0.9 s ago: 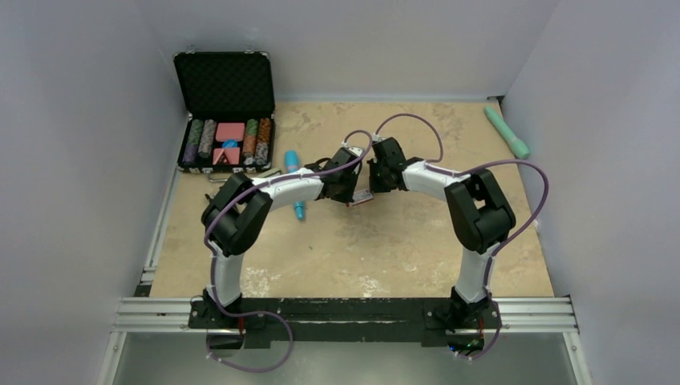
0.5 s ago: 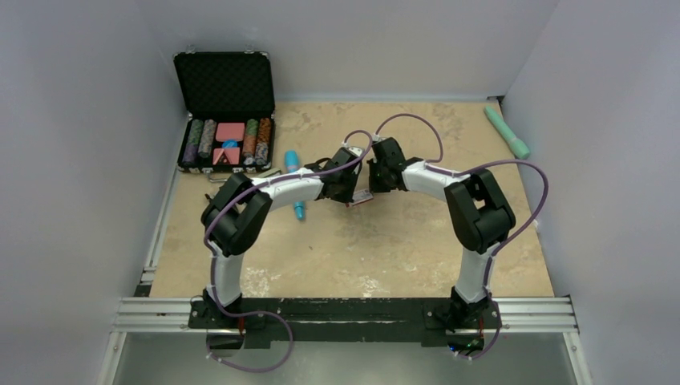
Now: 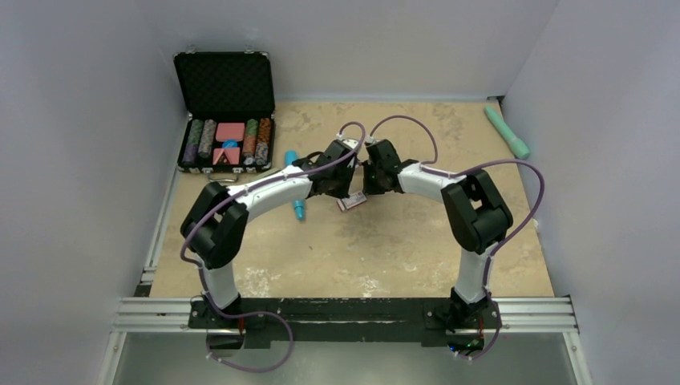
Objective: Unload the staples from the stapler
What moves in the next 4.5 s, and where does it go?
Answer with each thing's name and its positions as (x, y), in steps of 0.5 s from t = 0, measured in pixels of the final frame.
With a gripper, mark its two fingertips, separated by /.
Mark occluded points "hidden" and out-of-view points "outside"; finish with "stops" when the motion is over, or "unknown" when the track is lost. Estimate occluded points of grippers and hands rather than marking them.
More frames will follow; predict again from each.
robot's left gripper: (345, 193)/(345, 193) (332, 210)/(332, 210) (343, 205)/(343, 205) (338, 206)/(338, 206) (332, 196)/(332, 196) (302, 176)/(329, 186) (266, 190)/(297, 205) (254, 208)/(284, 225) stops
robot's right gripper: (365, 192)/(365, 192) (365, 192)/(365, 192) (363, 195)/(364, 195) (363, 202)/(363, 202) (358, 188)/(370, 188) (364, 160)/(391, 158) (412, 146)/(436, 144) (422, 166)/(442, 165) (410, 202)/(427, 206) (405, 203)/(423, 207)

